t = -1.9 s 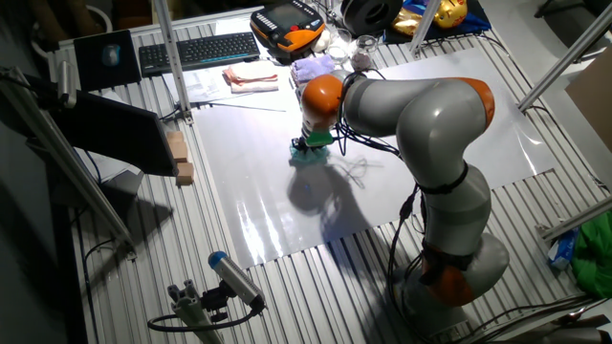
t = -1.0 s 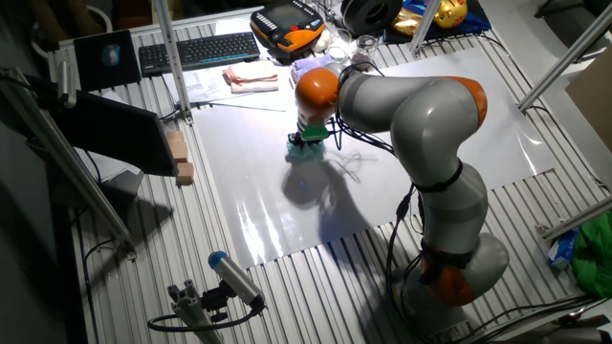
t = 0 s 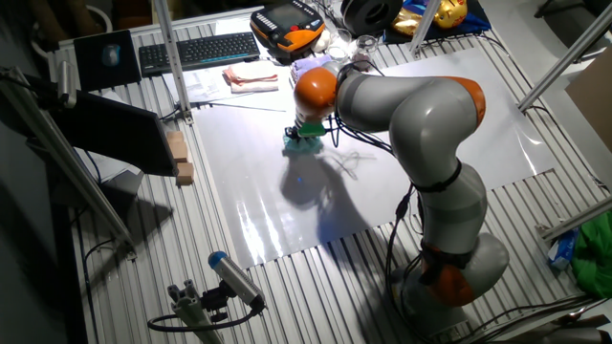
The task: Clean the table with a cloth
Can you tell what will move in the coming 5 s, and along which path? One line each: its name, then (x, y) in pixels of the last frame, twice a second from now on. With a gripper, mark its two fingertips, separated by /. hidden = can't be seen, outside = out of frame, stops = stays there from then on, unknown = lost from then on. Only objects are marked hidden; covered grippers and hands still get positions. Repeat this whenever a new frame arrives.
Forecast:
teal cloth: (302, 144) (298, 142) (300, 142) (301, 142) (305, 140) (308, 140) (310, 143) (312, 146) (313, 150) (312, 152) (308, 152)
gripper: (298, 140)/(302, 139) (295, 137)/(299, 137) (291, 139)/(295, 139) (296, 138)/(300, 138) (301, 137)/(305, 136) (304, 138)/(308, 137) (308, 140)/(312, 139) (310, 144)/(314, 143) (311, 148)/(315, 148) (308, 151)/(312, 151) (305, 152)/(309, 152)

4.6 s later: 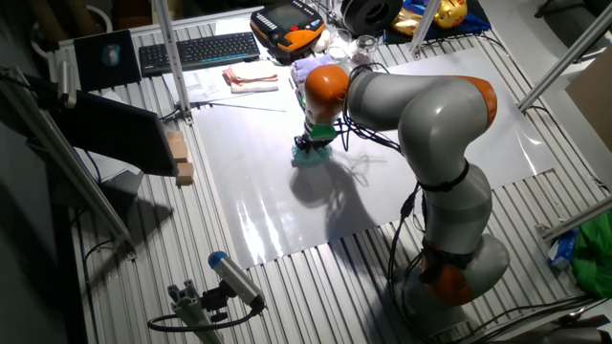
teal cloth: (312, 153) (307, 152) (303, 151) (300, 150) (300, 149) (300, 149) (302, 149) (308, 150) (315, 148) (324, 144) (330, 141)
gripper: (307, 151)/(311, 151) (304, 152)/(308, 152) (300, 151)/(304, 151) (295, 146)/(299, 147) (293, 140)/(297, 140) (291, 142)/(296, 142) (298, 147)/(302, 147) (303, 150)/(307, 150) (309, 147)/(314, 147) (321, 141)/(325, 140) (328, 139)/(332, 138)

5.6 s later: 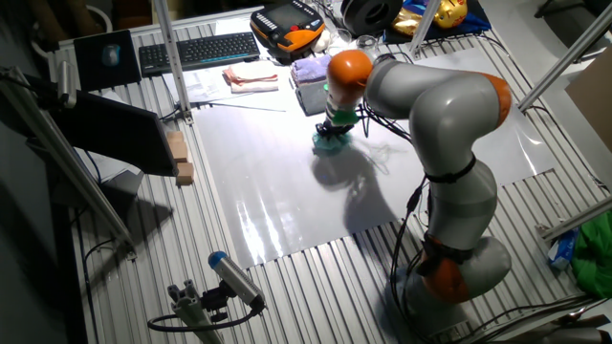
teal cloth: (331, 140) (335, 139) (340, 138) (342, 137) (344, 136) (348, 135) (353, 136) (357, 139) (358, 145) (354, 146) (349, 145)
gripper: (328, 139)/(332, 139) (329, 138)/(333, 138) (336, 136)/(339, 135) (338, 136)/(342, 135) (339, 134)/(343, 133) (344, 133)/(347, 132) (349, 133)/(352, 132) (353, 136)/(357, 135) (354, 143)/(358, 142) (350, 146)/(354, 145) (345, 144)/(348, 143)

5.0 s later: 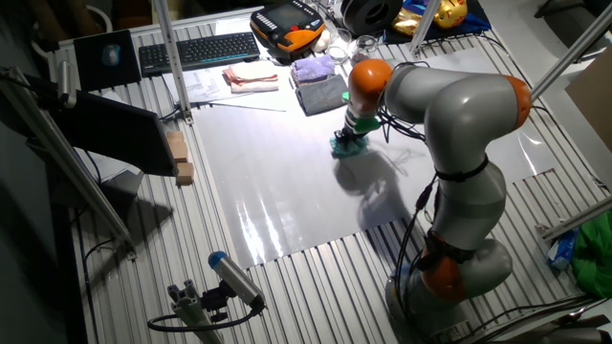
gripper: (345, 144)/(348, 143) (341, 139)/(345, 139) (341, 136)/(345, 135) (347, 130)/(350, 129) (352, 130)/(356, 129) (354, 135)/(358, 134) (350, 138)/(354, 137) stops

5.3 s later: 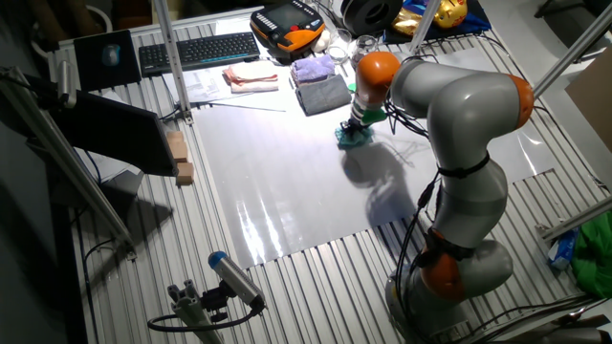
teal cloth: (355, 136) (359, 134) (365, 133) (371, 132) (373, 132) (375, 131) (378, 131) (384, 130) (390, 130) stops
gripper: (348, 135)/(352, 134) (353, 133)/(357, 132) (360, 131)/(363, 130) (366, 131)/(370, 130) (369, 131)/(372, 131) (369, 131)/(372, 131) (373, 129)/(377, 128) (378, 130)/(382, 129) (384, 130)/(388, 129) (390, 130)/(394, 128) (389, 128)/(393, 127)

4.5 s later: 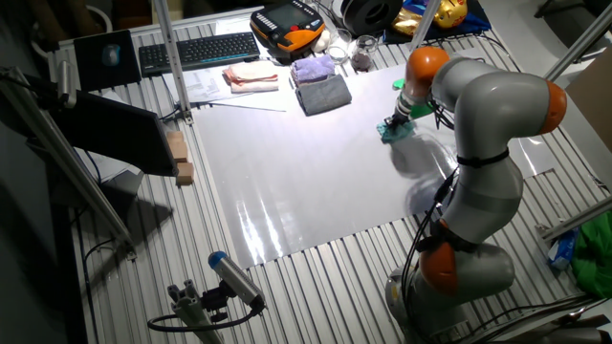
teal cloth: (396, 130) (394, 128) (393, 126) (390, 123) (389, 121) (387, 120) (382, 120) (377, 122) (373, 123) (371, 127) (369, 130)
gripper: (390, 130)/(394, 128) (389, 128)/(393, 127) (387, 127)/(391, 126) (385, 123)/(389, 122) (383, 122)/(386, 121) (382, 121)/(385, 120) (379, 120)/(382, 119) (372, 121)/(376, 120) (367, 123)/(371, 122) (364, 125)/(368, 124) (365, 128)/(369, 127)

